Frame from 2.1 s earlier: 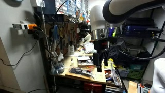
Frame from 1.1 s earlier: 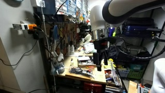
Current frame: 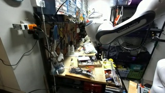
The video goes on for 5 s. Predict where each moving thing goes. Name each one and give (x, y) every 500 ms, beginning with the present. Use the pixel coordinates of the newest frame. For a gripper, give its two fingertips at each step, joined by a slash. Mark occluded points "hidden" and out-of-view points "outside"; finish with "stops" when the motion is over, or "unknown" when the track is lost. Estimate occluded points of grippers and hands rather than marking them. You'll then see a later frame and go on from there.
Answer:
gripper: (105, 53)/(101, 60) (105, 53)/(101, 60) (98, 54)/(96, 60) (90, 55)/(88, 60) (87, 56)/(85, 60) (84, 56)/(84, 61) (84, 58)/(85, 62) (85, 59)/(86, 63) (85, 61)/(86, 64) (84, 61)/(85, 64) (83, 62)/(84, 64)

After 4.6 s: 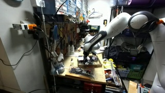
small metal hardware piece: (83, 63) (83, 63) (83, 63) (83, 63) (83, 63) (83, 63) (82, 63) (83, 62) (87, 62) (93, 64) (97, 67)
gripper: (84, 61)/(84, 64) (83, 62)/(84, 64) (83, 62)/(84, 64) (84, 63)/(85, 65) (83, 63)/(84, 65) (82, 63)/(83, 65) (83, 63)/(84, 65) (83, 60)/(83, 61) (86, 60)/(87, 62) (92, 63)/(92, 65) (96, 66)/(96, 68)

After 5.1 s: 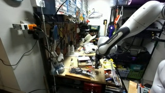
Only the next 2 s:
gripper: (96, 66)/(96, 68) (96, 68)/(97, 70) (96, 68)/(97, 71) (96, 65)/(98, 70) (102, 60)/(101, 64)

